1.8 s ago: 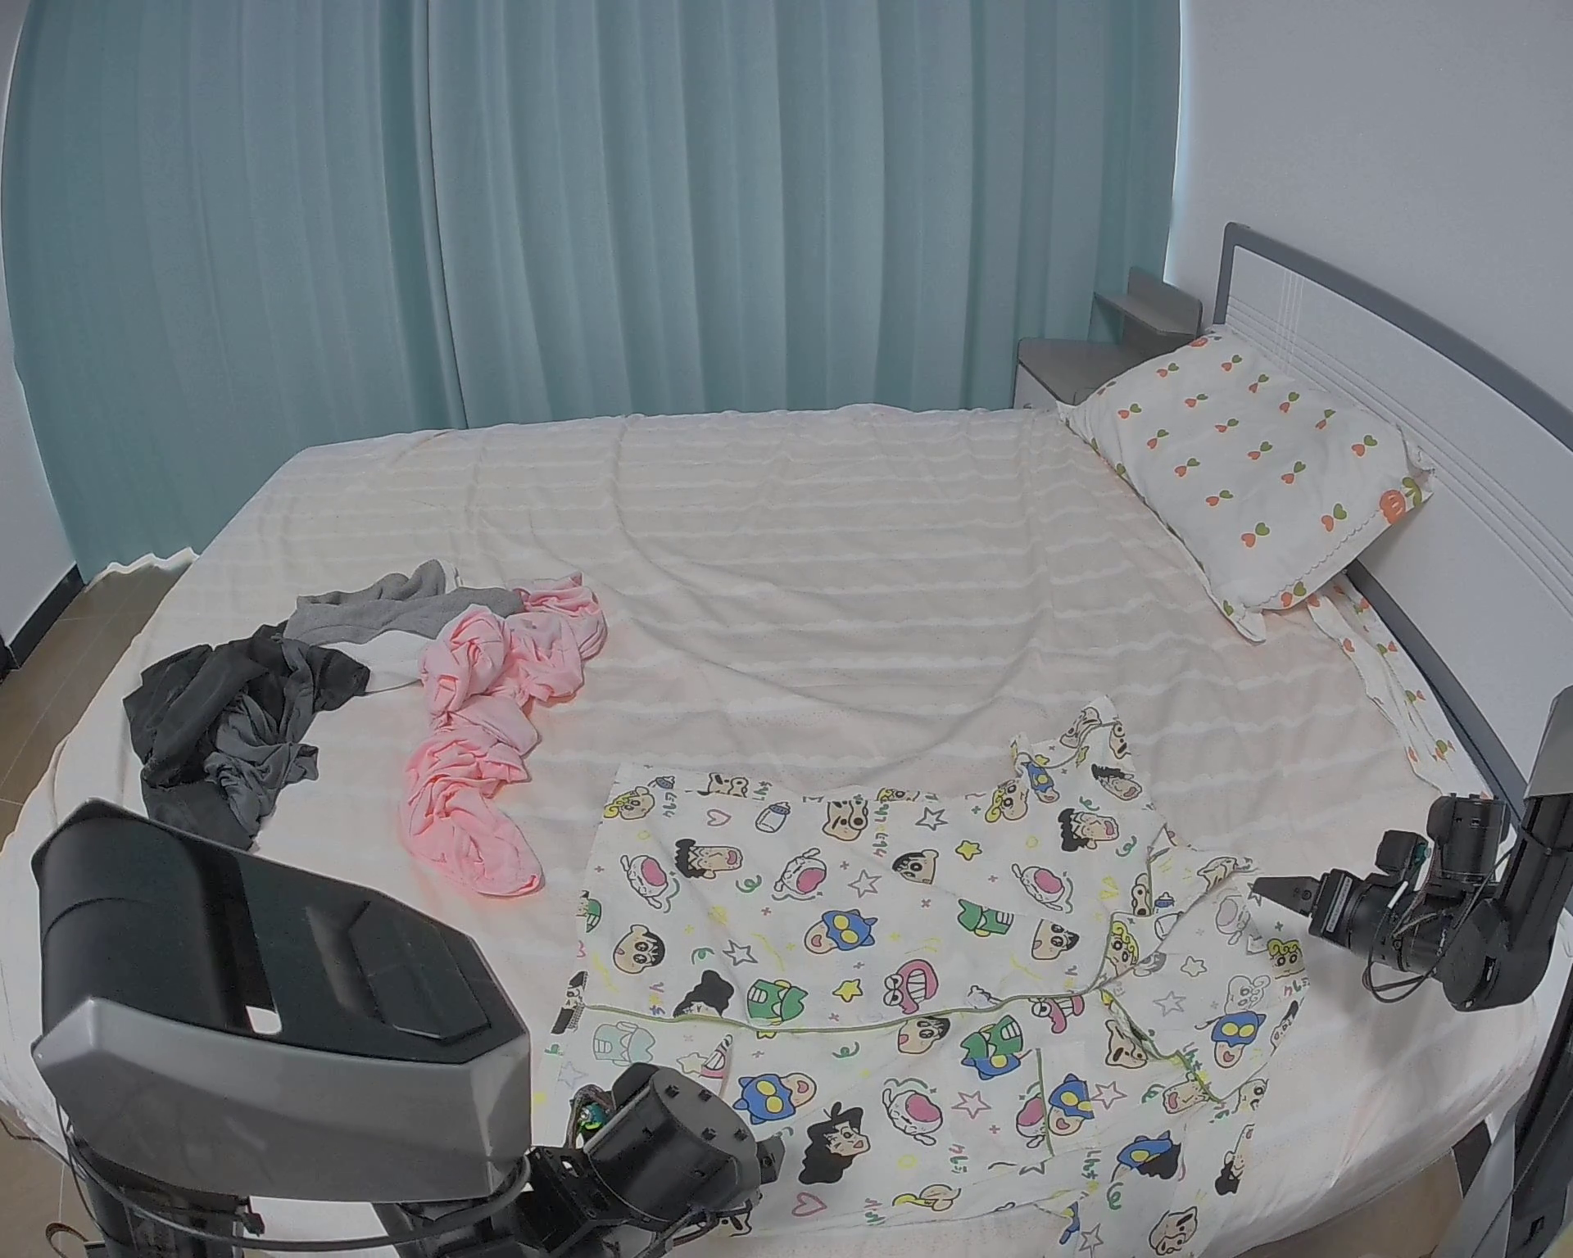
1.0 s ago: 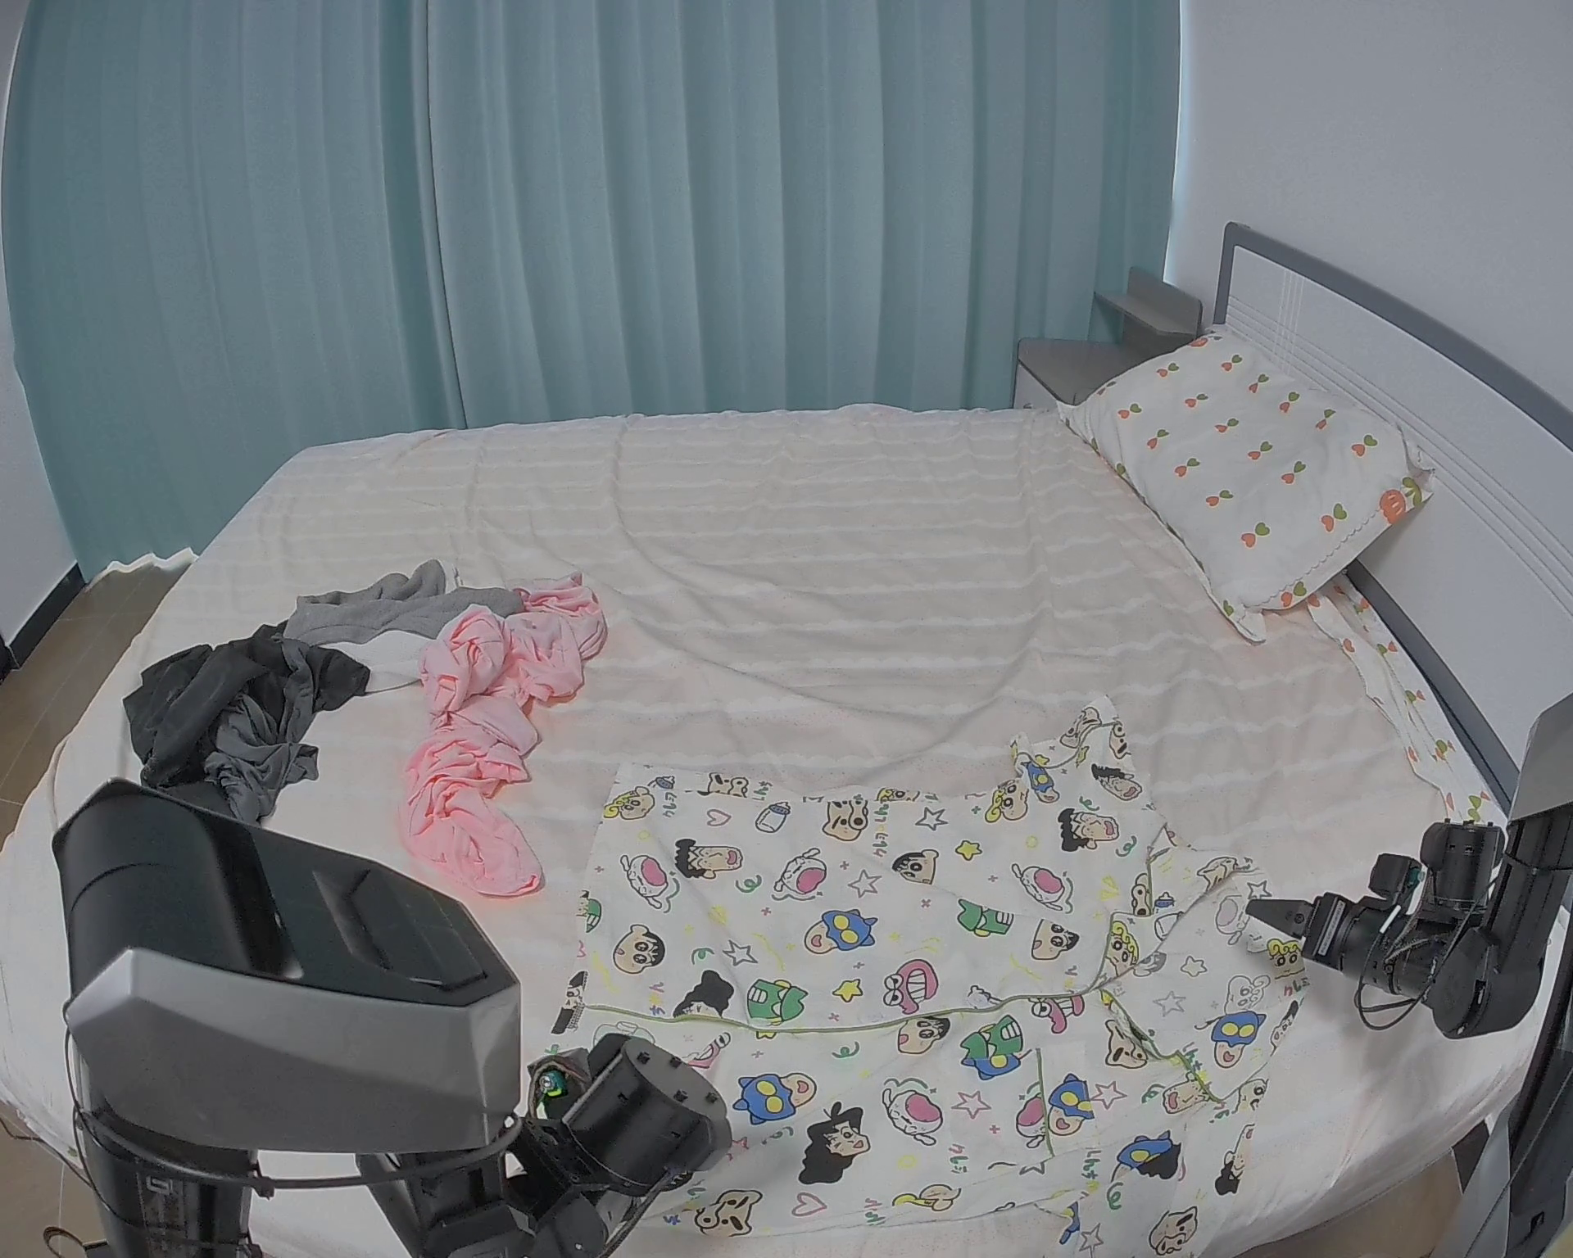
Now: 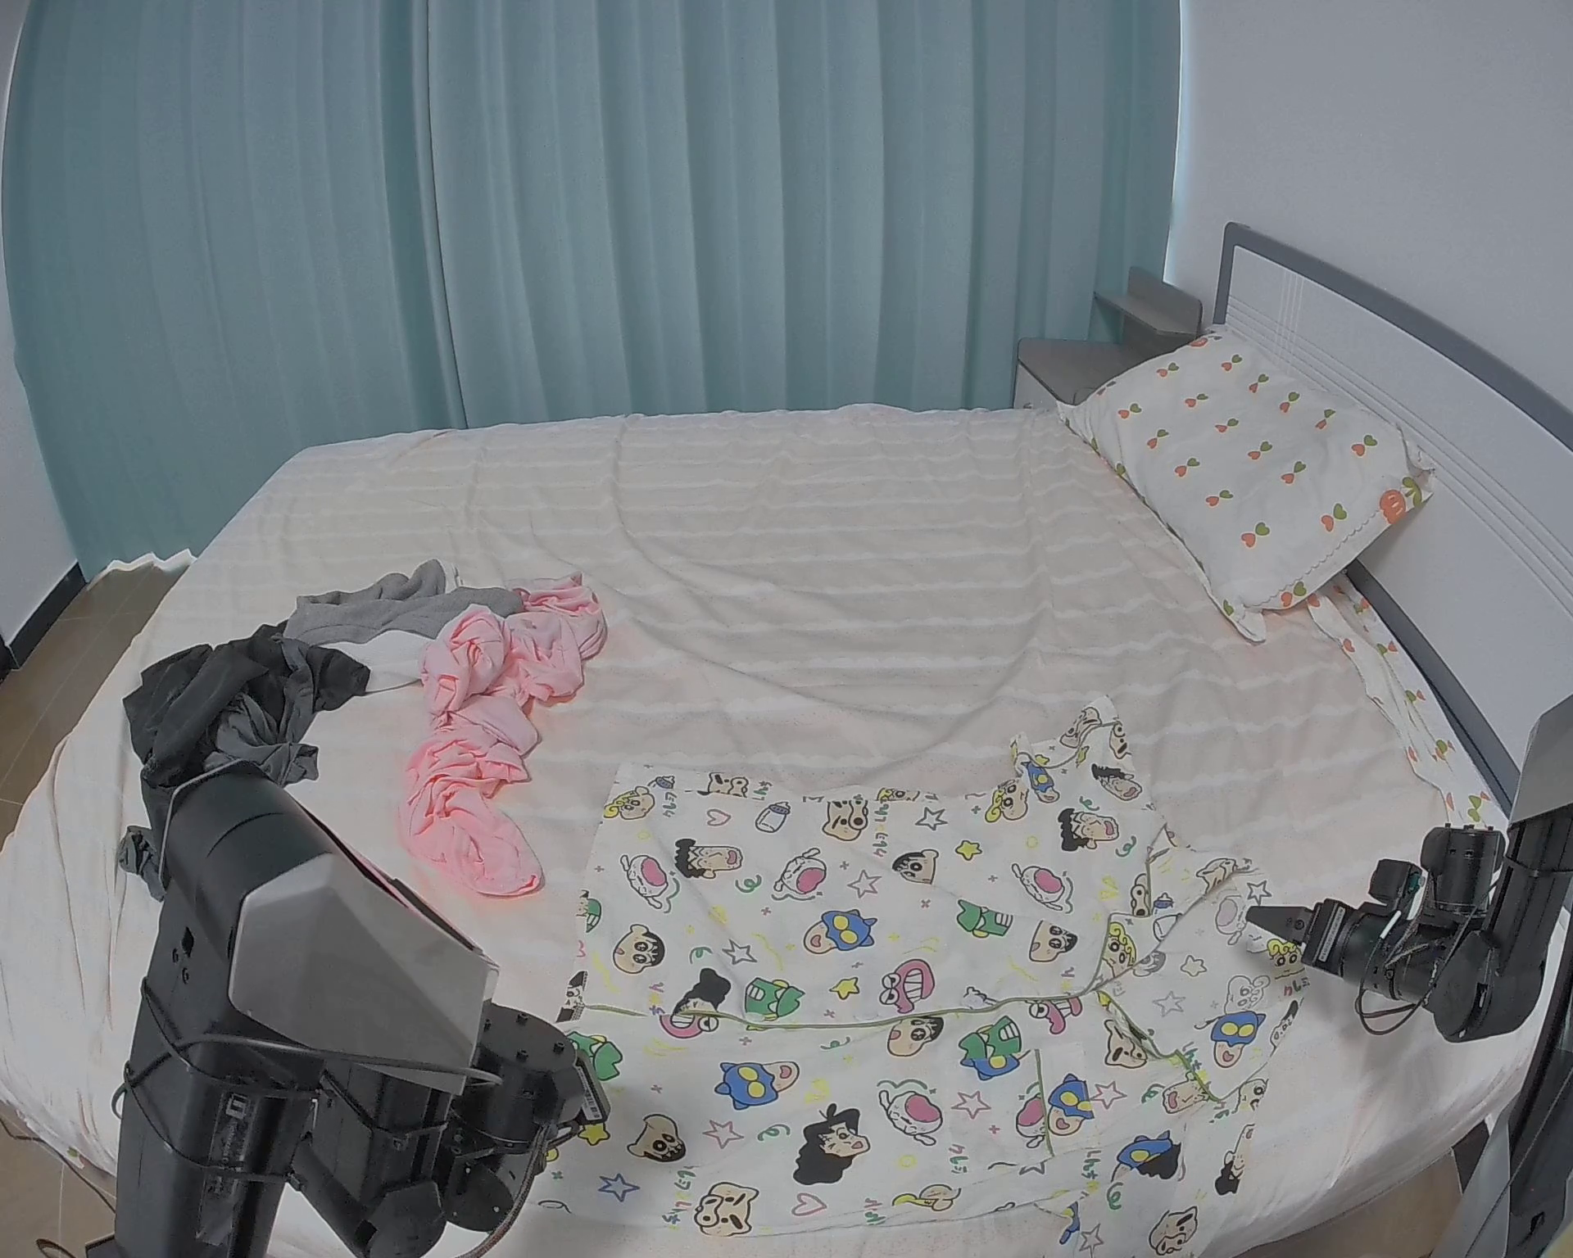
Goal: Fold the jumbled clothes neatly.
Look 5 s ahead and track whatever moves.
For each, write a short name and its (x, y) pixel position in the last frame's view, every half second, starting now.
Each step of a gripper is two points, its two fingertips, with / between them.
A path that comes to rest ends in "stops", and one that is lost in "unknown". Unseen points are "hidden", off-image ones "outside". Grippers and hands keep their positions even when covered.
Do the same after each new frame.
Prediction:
white cartoon-print pajama shirt: (929, 1000) (929, 1000) (929, 1000) (926, 982) (916, 912) (910, 875) stops
robot's left gripper: (539, 1045)/(545, 1044) (533, 1016)/(557, 1010) (479, 1015)/(584, 985) (489, 1023)/(558, 945) (475, 998)/(532, 909) (461, 991)/(507, 896) (460, 989)/(505, 893) (459, 988)/(505, 893) (459, 990)/(506, 894) (467, 1007)/(520, 917) (489, 1034)/(546, 949)
robot's right gripper: (1252, 913)/(1309, 938) (1253, 909)/(1310, 934) (1259, 907)/(1314, 933) (1249, 981)/(1304, 987) (1208, 1036)/(1269, 1024) (1146, 1064)/(1214, 1054) (1121, 1035)/(1192, 1026) (1160, 1035)/(1163, 1034) (1213, 1046)/(1216, 1046) (1211, 1074)/(1214, 1074) (1160, 1074)/(1228, 1055)

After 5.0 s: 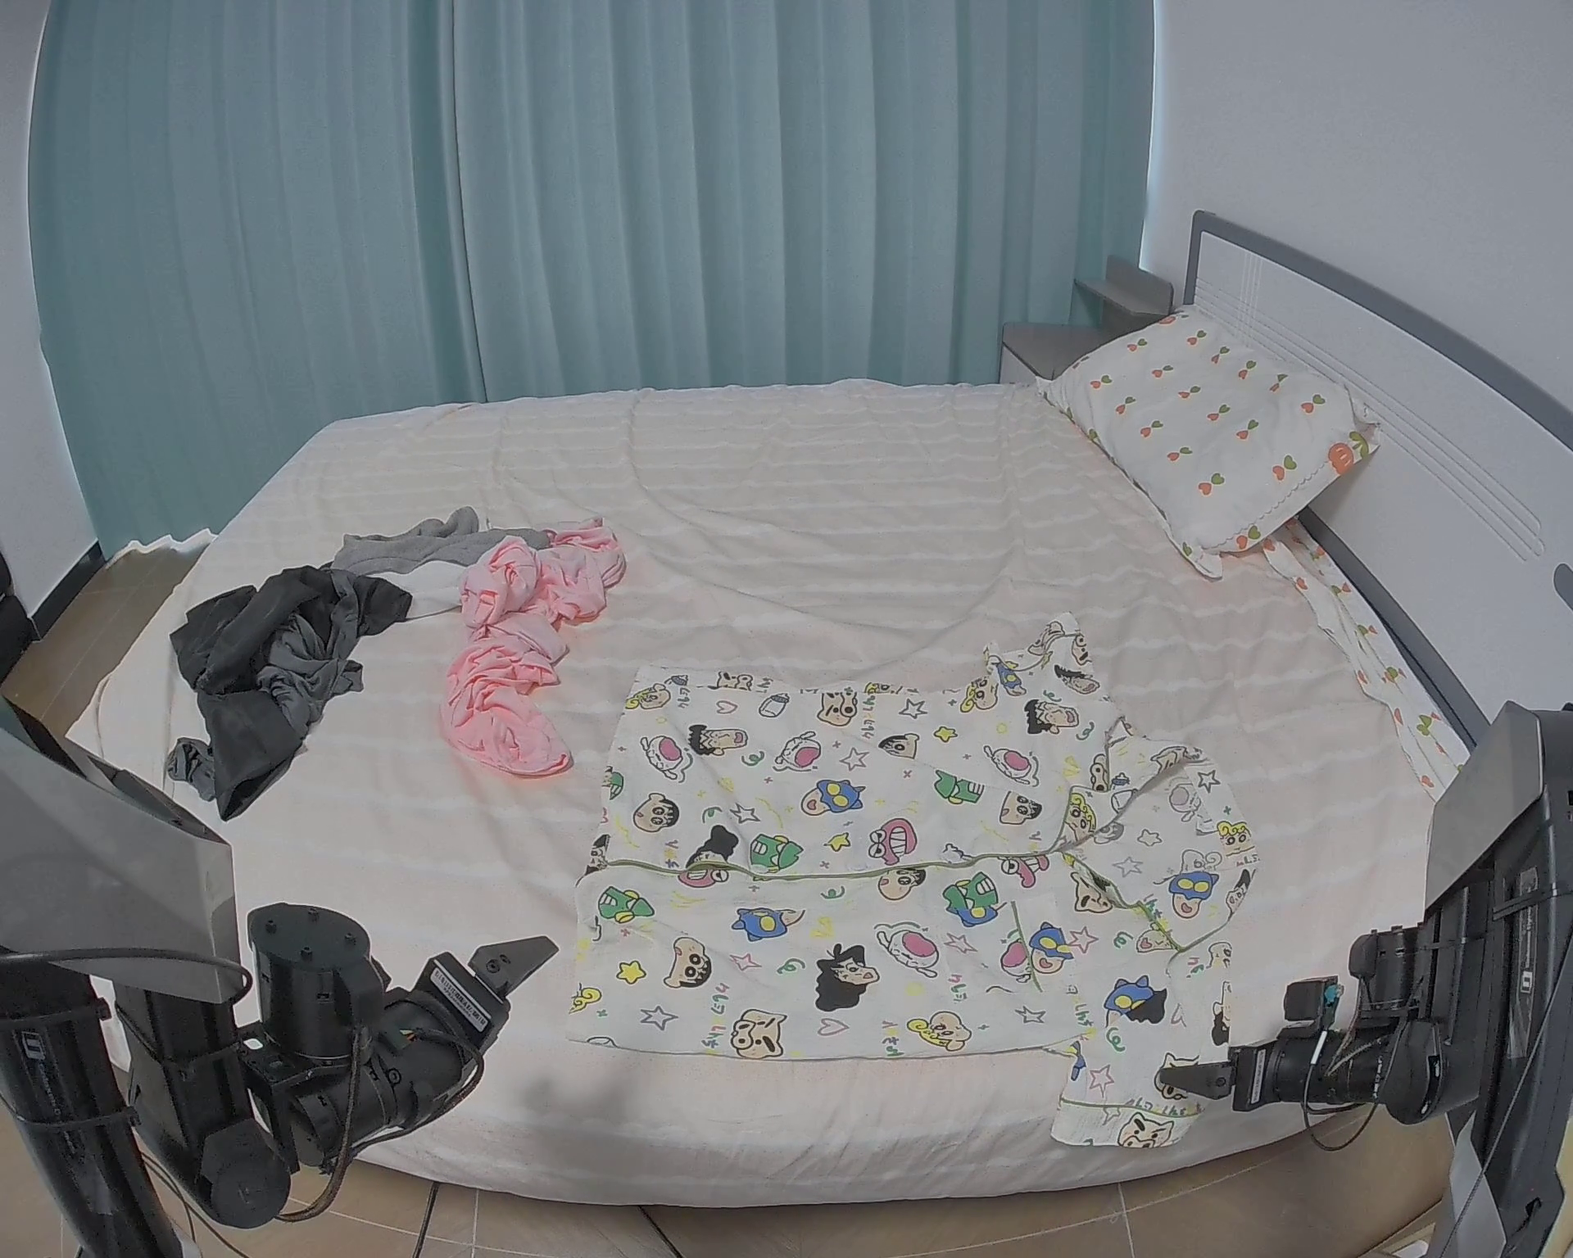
robot's left gripper: (489, 1034)/(546, 949) (490, 1036)/(548, 953) (518, 1049)/(603, 1001) (528, 1068)/(629, 1064) (557, 1017)/(661, 1014) (589, 1007)/(647, 1007) (606, 1027)/(612, 1027) (578, 1061)/(583, 1061) (570, 1086)/(575, 1086) (579, 1013)/(584, 1012) (570, 941)/(576, 940)
robot's right gripper: (1160, 1074)/(1228, 1055) (1120, 1064)/(1192, 1041) (1157, 1060)/(1161, 1059) (1163, 1074)/(1167, 1072) (1164, 1081)/(1168, 1080) (1162, 1089)/(1165, 1088) (1164, 1102)/(1167, 1101) (1160, 1111)/(1164, 1109) (1160, 1115)/(1164, 1114) (1187, 1059)/(1190, 1058) (1211, 955)/(1213, 955)

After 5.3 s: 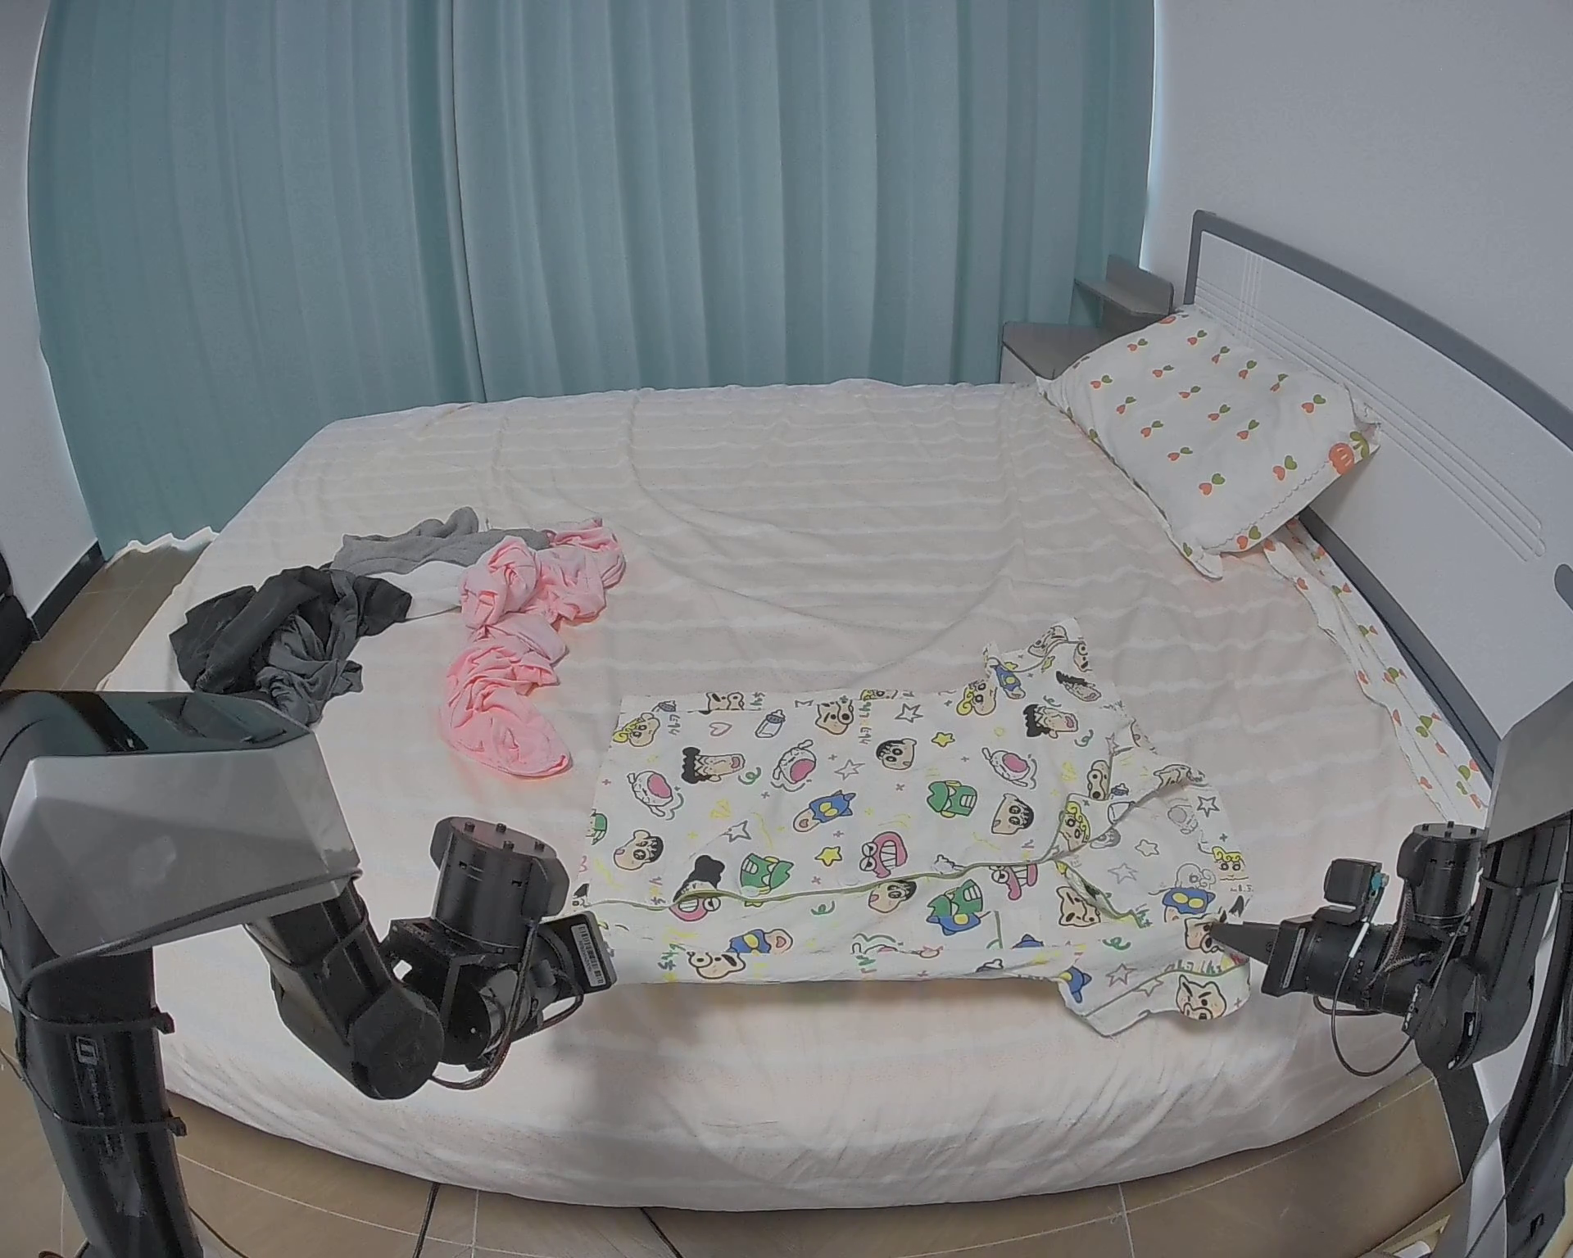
white cartoon-print pajama shirt: (922, 840) (916, 834) (913, 831) (912, 827) (911, 829) (910, 833) (910, 837) (910, 862) (912, 895) stops
robot's left gripper: (560, 947)/(565, 945) (578, 873)/(584, 871) (594, 858)/(598, 856) (604, 849)/(608, 847) (538, 871)/(622, 814) (505, 903)/(586, 833) (497, 1002)/(565, 908) (485, 1052)/(542, 961) (492, 1060)/(549, 970) (498, 1070)/(557, 983) (498, 1073)/(558, 985)
robot's right gripper: (1215, 924)/(1218, 923) (1208, 868)/(1211, 868) (1195, 842)/(1198, 842) (1183, 819)/(1186, 819) (1174, 807)/(1234, 828) (1235, 770)/(1284, 817) (1183, 815)/(1228, 876) (1152, 910)/(1213, 961) (1131, 977)/(1203, 1020) (1116, 993)/(1184, 1041) (1082, 1011)/(1153, 1058)

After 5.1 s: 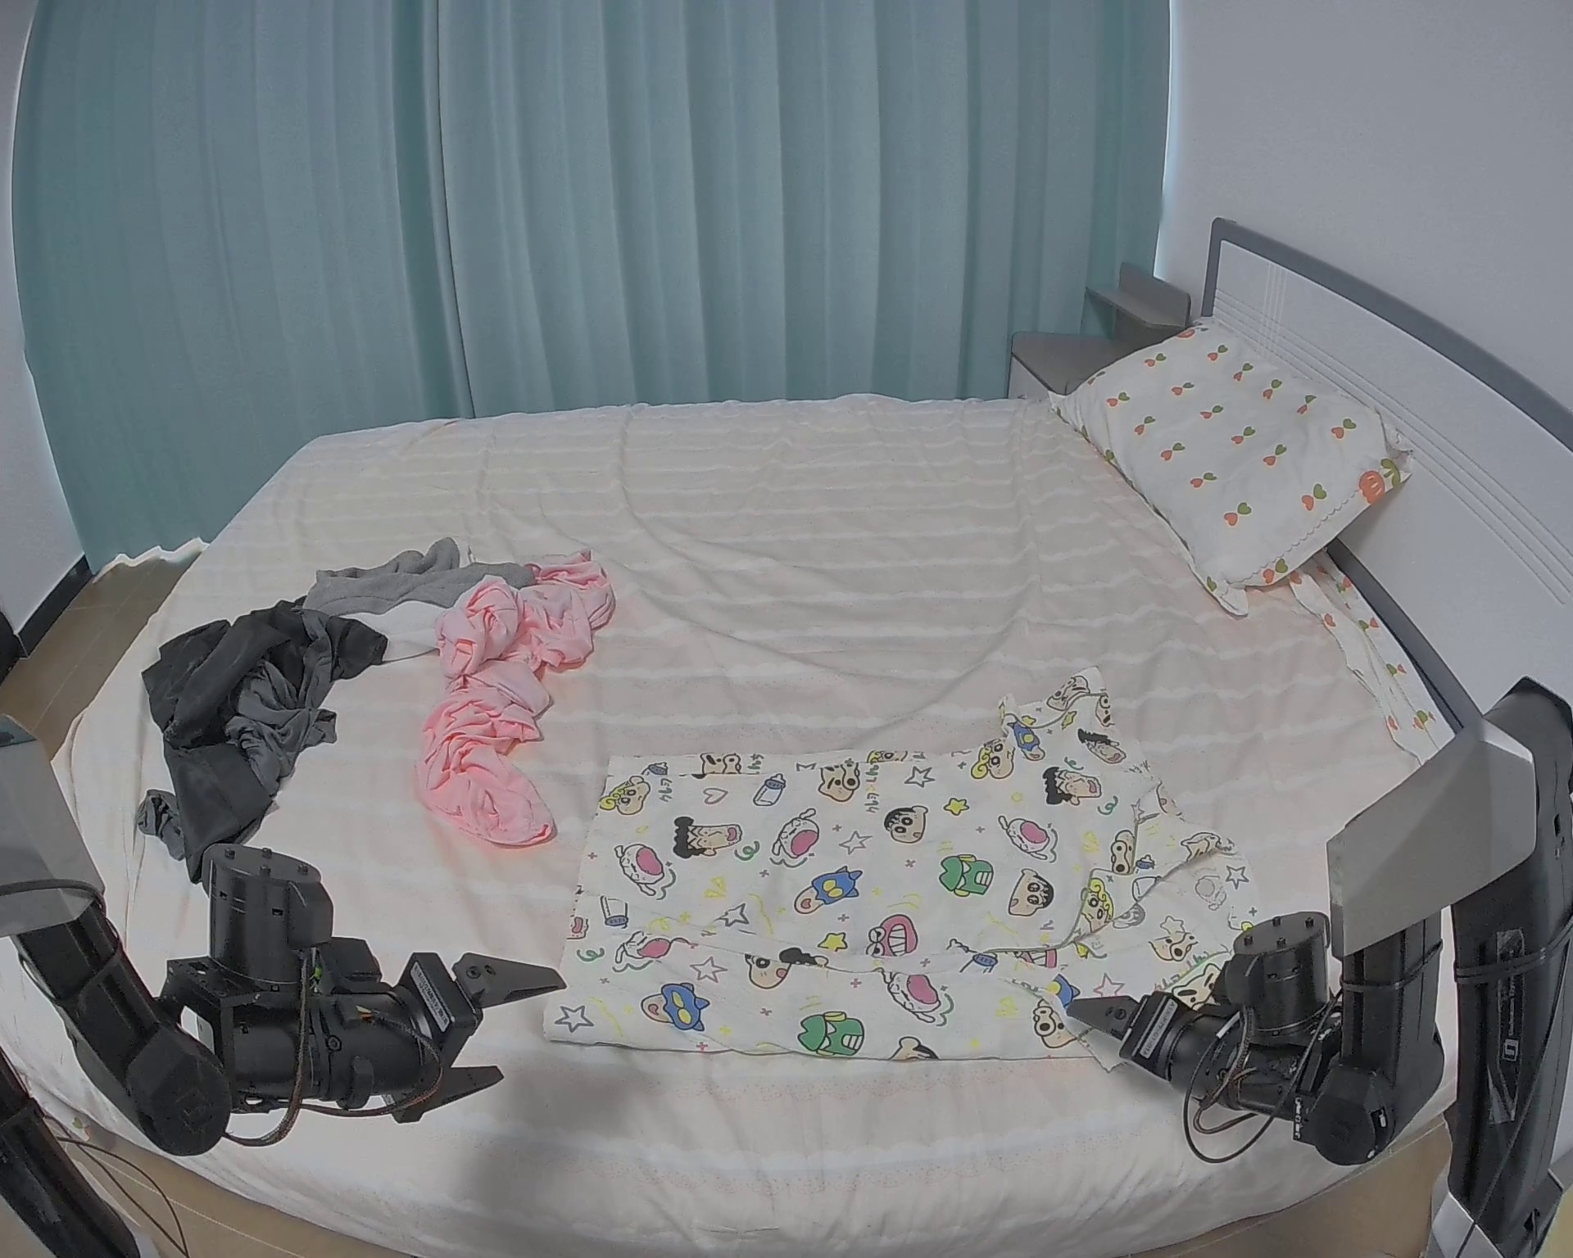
robot's right gripper: (1077, 1000)/(1148, 1047) (1117, 1017)/(1120, 1019) (1106, 966)/(1109, 968) (1092, 926)/(1095, 929) (1060, 1013)/(1064, 1014) (1025, 1042)/(1115, 1067) (1117, 989)/(1190, 1022) (1103, 942)/(1169, 978) (1092, 935)/(1155, 974) (1109, 959)/(1173, 993) (1133, 984)/(1136, 985)

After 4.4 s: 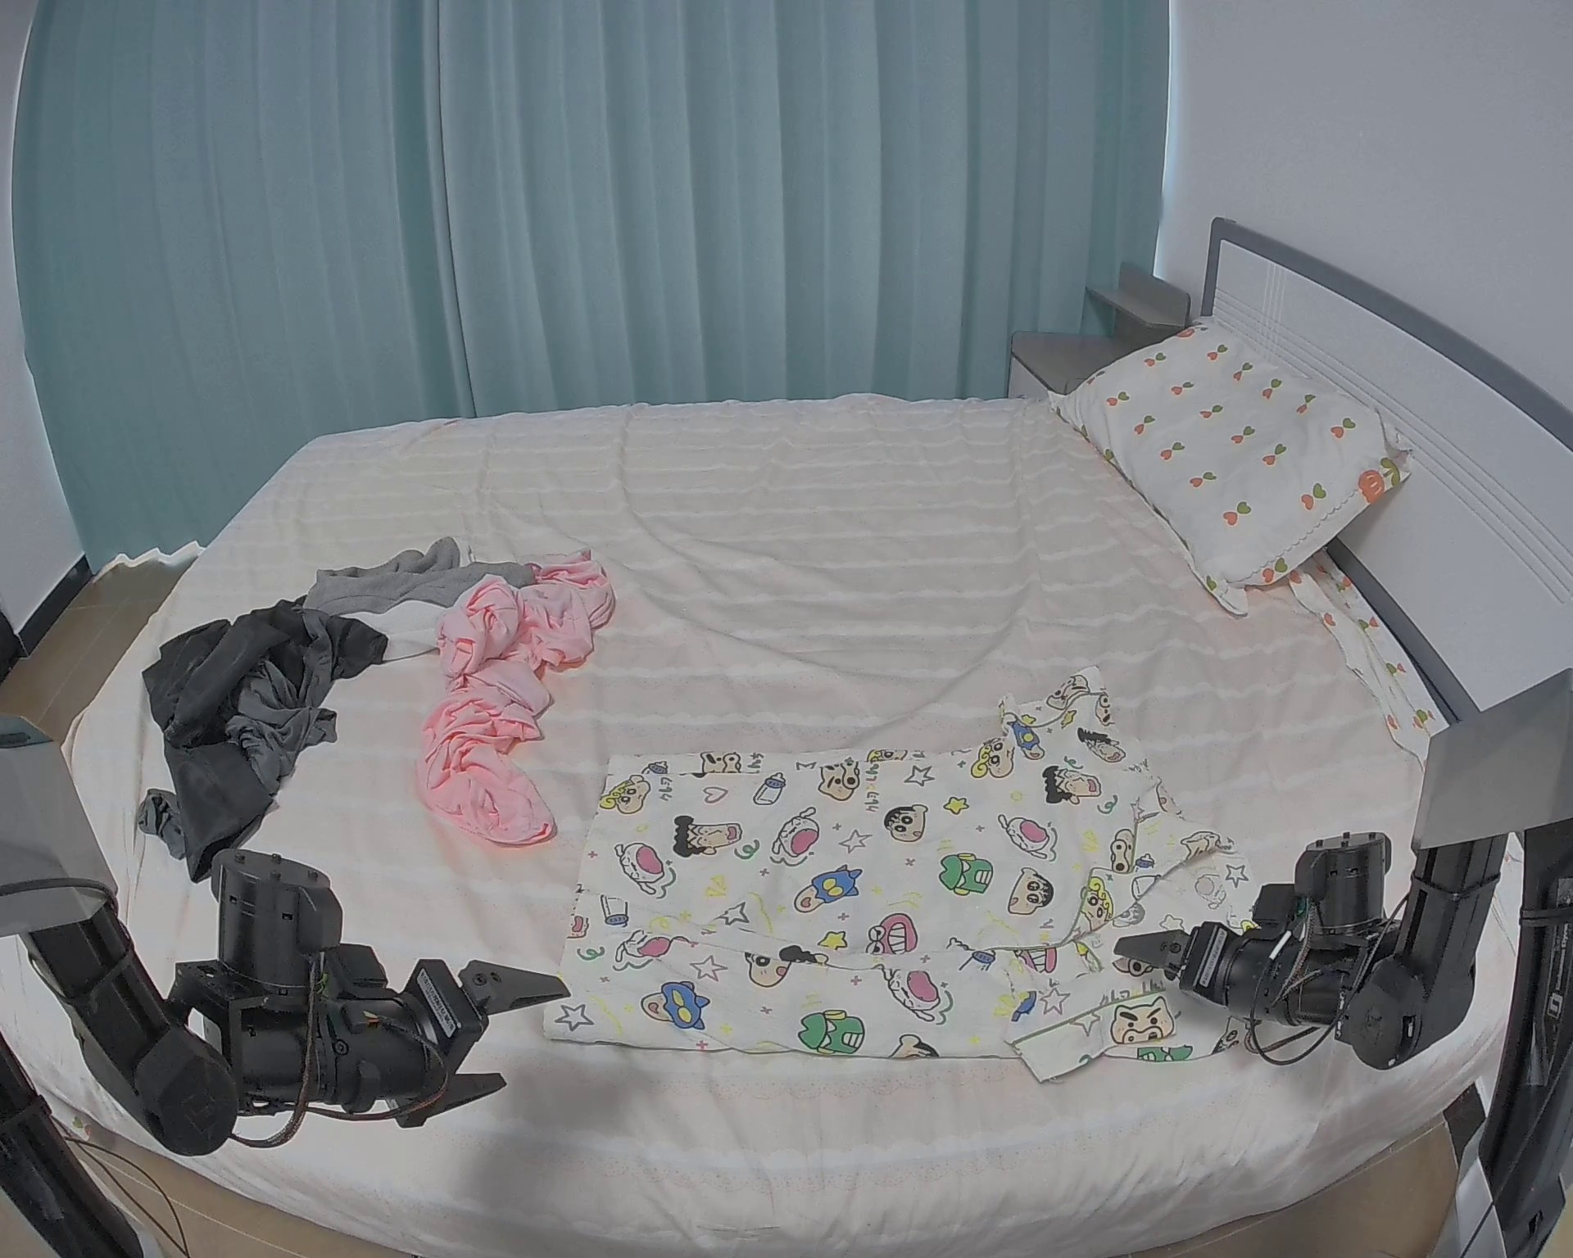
robot's left gripper: (501, 1080)/(562, 994) (501, 1080)/(562, 994) (501, 1080)/(562, 994) (502, 1081)/(563, 995) (503, 1081)/(564, 995) (503, 1080)/(563, 994) (503, 1080)/(564, 994) (503, 1081)/(564, 995) (502, 1080)/(563, 994) (502, 1079)/(563, 993) (505, 1021)/(566, 942)
robot's right gripper: (1117, 950)/(1181, 986) (1126, 985)/(1130, 987) (1151, 999)/(1154, 1000) (1150, 987)/(1215, 1018) (1109, 948)/(1185, 967) (973, 948)/(1058, 988) (911, 939)/(995, 998) (893, 950)/(986, 1002) (923, 910)/(1014, 959) (923, 870)/(1013, 924) (1008, 899)/(1087, 956)

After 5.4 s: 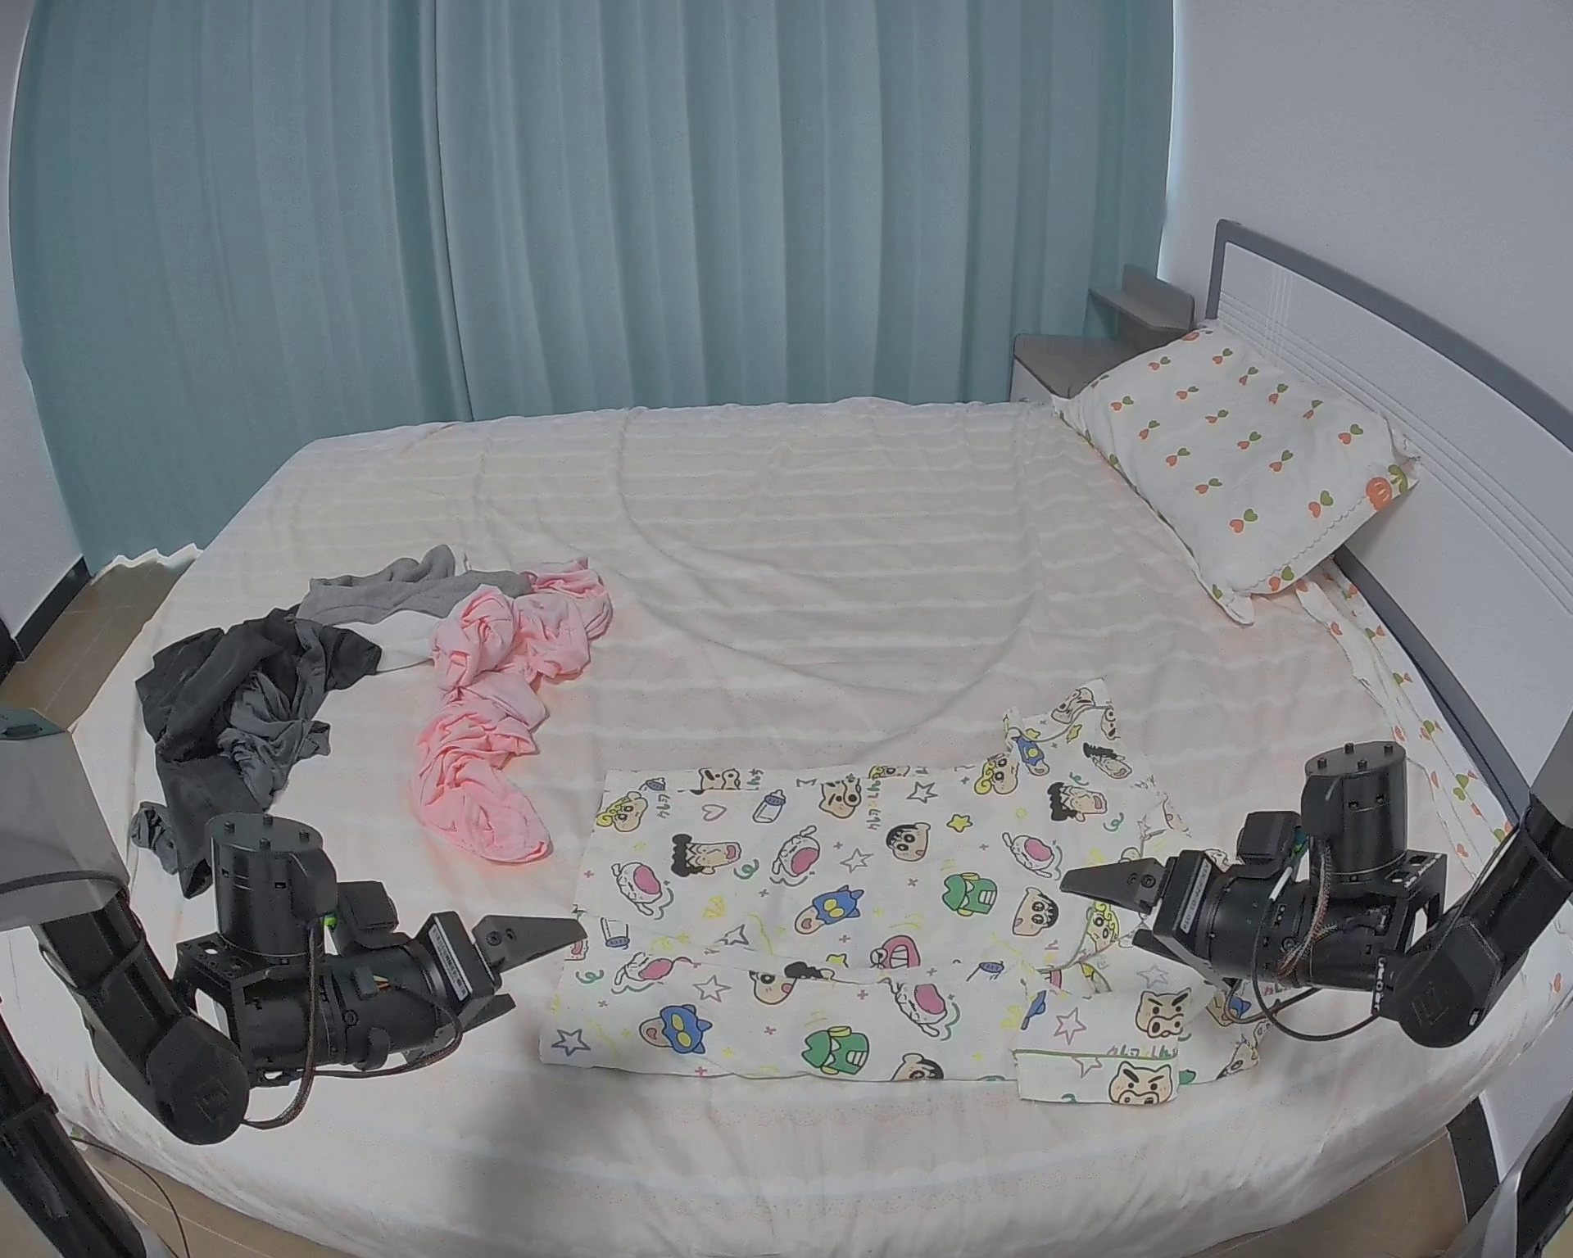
robot's left gripper: (509, 1003)/(580, 941) (512, 1014)/(600, 996) (538, 976)/(628, 971) (569, 973)/(657, 973) (584, 982)/(588, 982) (568, 977)/(572, 977) (535, 964)/(619, 961) (560, 961)/(652, 959) (605, 966)/(612, 966) (571, 985)/(575, 984) (548, 1005)/(552, 1005)
robot's right gripper: (1068, 882)/(1136, 937) (1069, 884)/(1137, 939) (1067, 890)/(1135, 945) (1065, 892)/(1133, 947) (1064, 895)/(1132, 949) (1064, 896)/(1133, 950) (1063, 902)/(1132, 955) (1057, 913)/(1127, 965) stops

